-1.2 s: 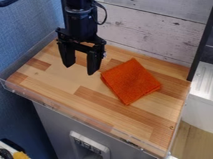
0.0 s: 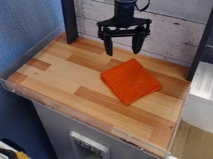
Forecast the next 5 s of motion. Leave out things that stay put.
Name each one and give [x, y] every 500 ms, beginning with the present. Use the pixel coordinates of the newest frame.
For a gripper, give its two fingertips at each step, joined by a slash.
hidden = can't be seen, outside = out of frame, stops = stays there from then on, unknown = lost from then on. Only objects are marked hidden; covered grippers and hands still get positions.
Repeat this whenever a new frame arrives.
folded orange cloth: [131, 81] [131, 81] [131, 81] [131, 81] [131, 81] [132, 81] [134, 82] [137, 83] stops
black robot gripper: [110, 55]/[136, 53] [123, 59]/[147, 56] [134, 67]/[145, 65] [137, 80]/[142, 80] [138, 85]/[142, 84] [138, 86]/[142, 86] [139, 81]/[150, 84] [140, 75]/[161, 82] [143, 71]/[170, 80] [146, 68]/[175, 77] [148, 66]/[178, 76]

